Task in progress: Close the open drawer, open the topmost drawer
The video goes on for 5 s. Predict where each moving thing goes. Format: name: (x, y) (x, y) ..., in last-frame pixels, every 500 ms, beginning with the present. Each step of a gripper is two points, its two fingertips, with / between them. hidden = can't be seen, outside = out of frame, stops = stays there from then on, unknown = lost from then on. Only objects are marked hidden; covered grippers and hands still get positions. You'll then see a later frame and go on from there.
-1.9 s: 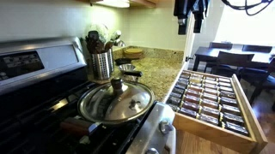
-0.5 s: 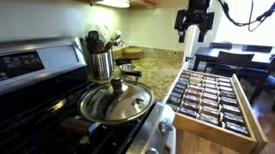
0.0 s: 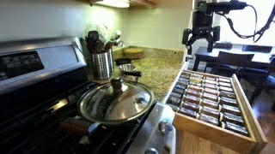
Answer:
gripper: (208, 52)/(189, 54) (207, 52)/(188, 54) (221, 69)/(202, 71) (238, 76)/(219, 80) (235, 76)/(217, 80) (243, 89)/(225, 91) (255, 95)/(236, 96) (256, 94)/(237, 96) (266, 97)/(245, 96) (263, 99)/(243, 97) (255, 104)/(236, 101)

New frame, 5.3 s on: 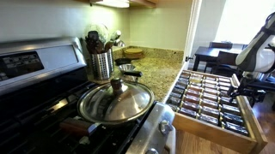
wooden spice drawer: (211, 107) (206, 106) (201, 105) (195, 103) (180, 99) (174, 98) (174, 98) (174, 98) (174, 98) (173, 97) (169, 97)
gripper: (250, 107)/(231, 103) (248, 108)/(230, 104) (245, 107)/(227, 103) (230, 101)/(214, 98) (209, 92)/(194, 89) (210, 93)/(195, 90) (220, 101)/(210, 99) (212, 101)/(211, 101) (206, 99)/(206, 99) (203, 99)/(202, 99) (197, 97)/(196, 97)

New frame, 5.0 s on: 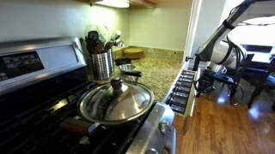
wooden spice drawer: (169, 97) (162, 95) (157, 93) stops
gripper: (197, 97)/(196, 97) (186, 94)/(186, 94) (177, 92)/(177, 92) (187, 95)/(184, 94) (211, 92)/(200, 90) (219, 87)/(203, 84) (213, 81)/(198, 78) (209, 82)/(195, 79) (207, 83)/(194, 80) (202, 88)/(189, 84) (196, 90)/(185, 86)

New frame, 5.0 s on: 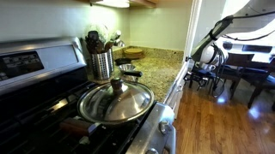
wooden spice drawer: (156, 93) (156, 93) (156, 93) (156, 93) (156, 93) (160, 94) (165, 96) stops
gripper: (196, 90)/(185, 86) (193, 92)/(182, 88) (192, 94)/(181, 89) (192, 94)/(181, 89) (192, 93)/(181, 89) (197, 94)/(185, 90) (230, 105)/(216, 105) (236, 104)/(222, 105) (234, 95)/(219, 94) (222, 84)/(207, 80) (213, 81)/(200, 76)

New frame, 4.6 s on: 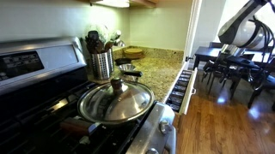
wooden spice drawer: (166, 96) (166, 96) (166, 96) (167, 96) (167, 96) (168, 96) (178, 99) (190, 102) (199, 104) (204, 105) (211, 107)
gripper: (219, 82)/(205, 78) (211, 81)/(198, 77) (199, 88)/(186, 84) (199, 91)/(186, 87) (202, 93)/(189, 89) (205, 94)/(191, 90) (217, 98)/(202, 95) (234, 104)/(218, 101) (247, 108)/(229, 104) (257, 109)/(237, 105) (269, 111)/(247, 107)

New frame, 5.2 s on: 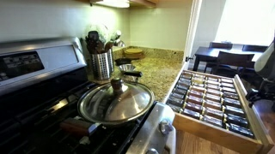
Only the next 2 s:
gripper: (273, 111)/(251, 107) (259, 98)/(239, 95) (250, 92)/(232, 87) stops

